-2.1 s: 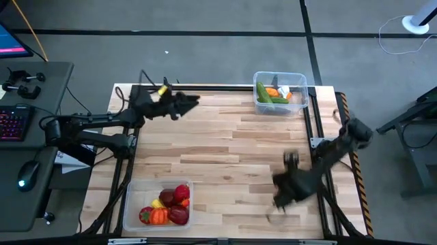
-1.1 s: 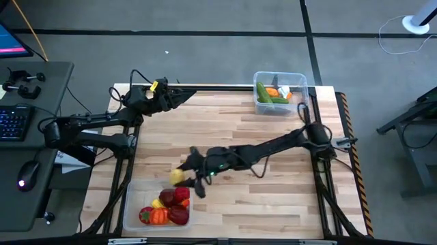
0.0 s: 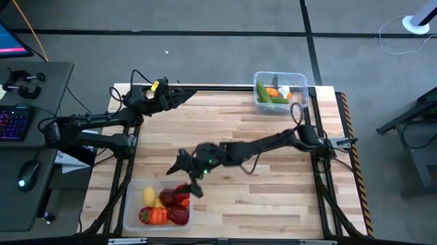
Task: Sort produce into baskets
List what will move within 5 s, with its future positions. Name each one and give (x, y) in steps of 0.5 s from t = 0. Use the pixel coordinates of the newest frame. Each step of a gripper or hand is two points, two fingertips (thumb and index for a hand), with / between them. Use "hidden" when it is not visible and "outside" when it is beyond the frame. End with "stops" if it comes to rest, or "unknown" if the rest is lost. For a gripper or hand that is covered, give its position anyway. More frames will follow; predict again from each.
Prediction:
robot's left gripper: (197, 91)/(193, 93) (195, 102)/(191, 105) (182, 121)/(182, 122) (187, 125)/(187, 125) (183, 130)/(183, 130) (180, 129)/(180, 129) (183, 133)/(183, 133) (183, 133)/(183, 133) (183, 133)/(183, 133) (177, 129)/(177, 129) (161, 121)/(161, 121)
robot's right gripper: (171, 193)/(167, 175) (212, 145)/(210, 126) (249, 117)/(255, 100) (277, 113)/(289, 100) (291, 122)/(301, 111) (300, 130)/(304, 119) (293, 132)/(296, 119) (270, 145)/(270, 131) (266, 147)/(268, 132) (268, 151)/(270, 137) (268, 152)/(271, 137)

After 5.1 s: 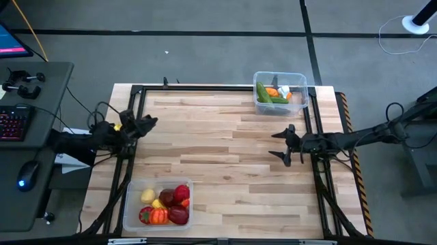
human hand: outside outside outside outside outside outside outside outside outside (1, 199)/(10, 192) (12, 176)/(31, 162)
robot's left gripper: (159, 120)/(159, 120) (169, 128)/(169, 128) (171, 132)/(171, 132) (171, 133)/(171, 133) (172, 136)/(172, 136) stops
robot's right gripper: (268, 151)/(271, 137) (272, 146)/(274, 131) (275, 143)/(277, 129) stops

